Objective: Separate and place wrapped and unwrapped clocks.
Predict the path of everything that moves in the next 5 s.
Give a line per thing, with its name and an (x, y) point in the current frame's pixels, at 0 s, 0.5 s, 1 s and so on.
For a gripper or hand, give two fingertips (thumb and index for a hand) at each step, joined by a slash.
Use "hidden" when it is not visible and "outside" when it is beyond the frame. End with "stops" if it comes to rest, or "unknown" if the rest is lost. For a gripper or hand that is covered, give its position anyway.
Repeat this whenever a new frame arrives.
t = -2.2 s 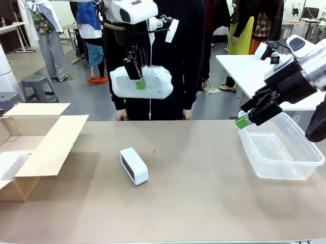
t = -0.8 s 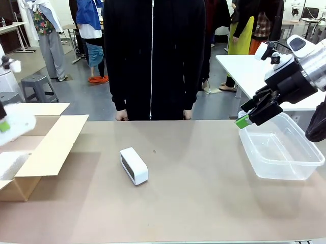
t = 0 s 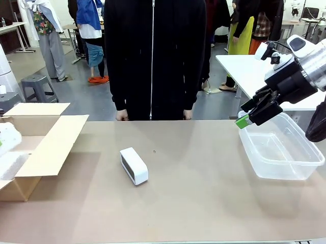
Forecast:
bubble-wrapped clock: (2, 141) (2, 137) (17, 143) (19, 153) (18, 163) stops
left gripper: (0, 145)/(3, 137) (1, 139)/(5, 131) (5, 137)/(14, 131) (6, 127)/(9, 120) (7, 116)/(0, 107) outside outside outside outside outside (32, 88)/(35, 84)

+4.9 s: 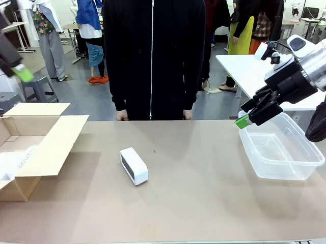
left gripper: (28, 81)/(32, 77) (46, 117)/(49, 113) (52, 120)/(55, 115) (55, 113)/(58, 109) stops
right gripper: (238, 127)/(236, 121) (238, 127)/(236, 121) (238, 127)/(236, 121) (238, 127)/(236, 121) (238, 127)/(236, 121) (238, 127)/(236, 121) (238, 127)/(236, 121) (202, 135)/(208, 127) (165, 143)/(179, 133) (138, 153)/(157, 142) (128, 162)/(147, 152)
hand on the left: (126, 120)/(123, 121) (126, 120)/(123, 121) (126, 120)/(123, 121) (126, 120)/(123, 121) (128, 120)/(125, 122) (131, 118)/(127, 120) (133, 119)/(130, 120) (131, 119)/(127, 120) (128, 119)/(124, 120) (125, 119)/(122, 121) (124, 119)/(121, 121)
hand on the right: (183, 119)/(186, 120) (183, 119)/(186, 120) (184, 117)/(187, 120) (184, 115)/(187, 118) (174, 47)/(172, 34) (157, 104)/(151, 119) (158, 102)/(152, 117) outside outside outside outside

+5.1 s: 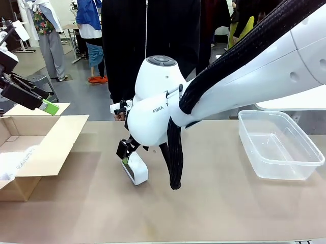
white digital clock: (134, 166) (134, 166) (134, 166) (135, 166) (135, 166) (135, 166) (135, 165) (135, 161) (133, 152) (145, 105) (165, 90)
right gripper: (126, 164)/(145, 154) (129, 169)/(147, 159) (128, 170)/(147, 161) (128, 170)/(146, 162) (129, 172)/(145, 163) (130, 172)/(143, 164) (131, 171)/(140, 165) (130, 168)/(139, 161) (128, 158)/(138, 151) (138, 112)/(149, 104) (158, 96)/(168, 89)
hand on the right: outside outside outside outside outside outside (159, 84)/(159, 92) (168, 75)/(172, 81) outside outside (181, 119)/(184, 120)

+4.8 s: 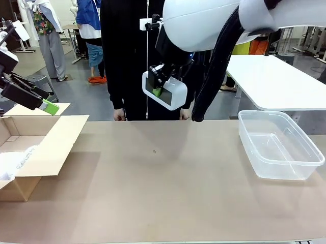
white digital clock: (165, 90) (165, 91) (166, 91) (166, 91) (217, 67) (263, 64) (271, 104) (277, 125) (279, 130) (264, 137) (261, 139)
right gripper: (157, 96)/(168, 89) (158, 97)/(169, 90) (158, 97)/(169, 90) (158, 97)/(169, 90) (209, 73)/(221, 67) (254, 68)/(267, 64) (264, 107)/(276, 104) (269, 126)/(281, 124) (269, 130)/(282, 128) (266, 127)/(291, 132) (267, 125)/(294, 132)

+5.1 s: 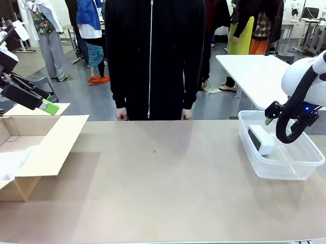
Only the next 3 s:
right gripper: (267, 125)/(294, 131) (276, 102)/(303, 108) (280, 90)/(307, 95) stops

